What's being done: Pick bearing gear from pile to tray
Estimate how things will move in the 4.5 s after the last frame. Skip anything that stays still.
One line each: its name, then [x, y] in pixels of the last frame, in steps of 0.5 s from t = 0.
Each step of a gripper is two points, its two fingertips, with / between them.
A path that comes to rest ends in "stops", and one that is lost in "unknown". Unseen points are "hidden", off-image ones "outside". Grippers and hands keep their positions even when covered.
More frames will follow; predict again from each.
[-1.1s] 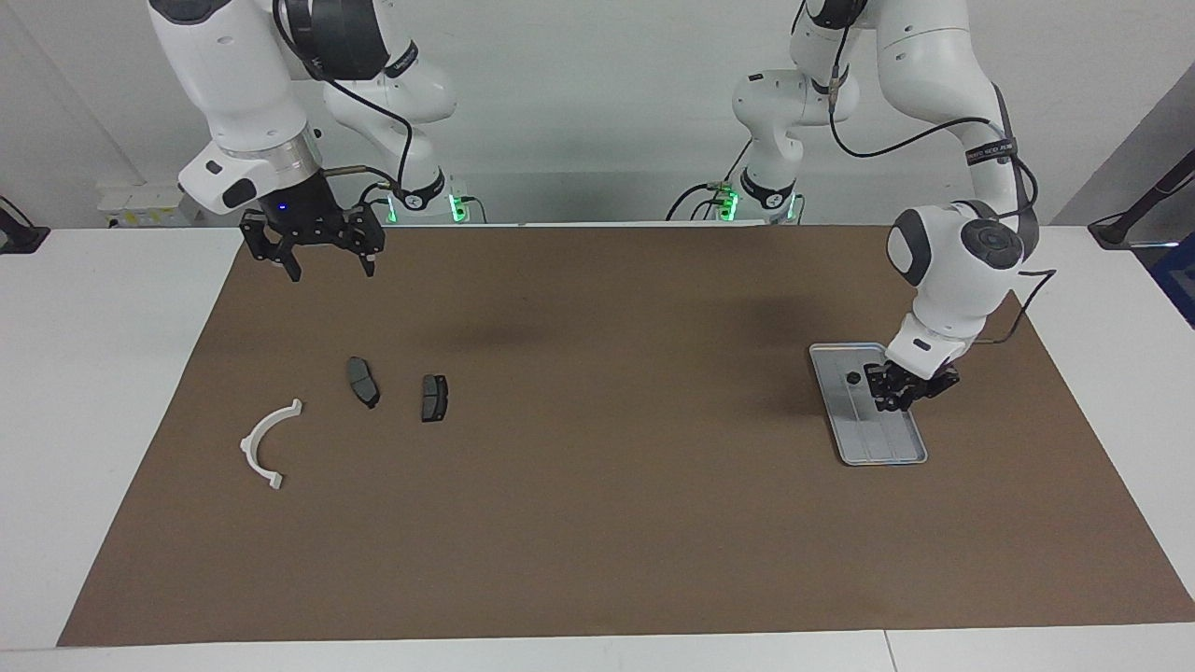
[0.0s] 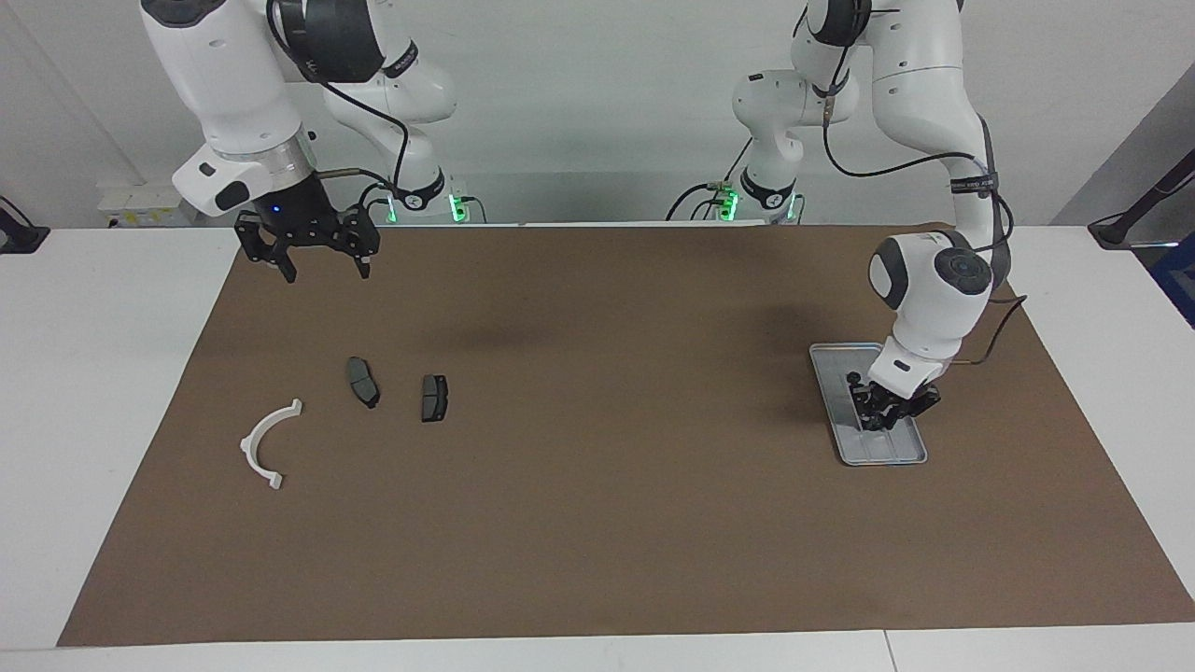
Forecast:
robot's left gripper: [869, 427]/[888, 427] [867, 428]/[888, 427] [855, 421]/[907, 420] [921, 371]/[977, 365] [909, 244]/[966, 241] [907, 225]/[968, 225] [914, 228]/[977, 228] [900, 228]/[962, 230] [889, 227]/[952, 230] [891, 228]/[953, 228]

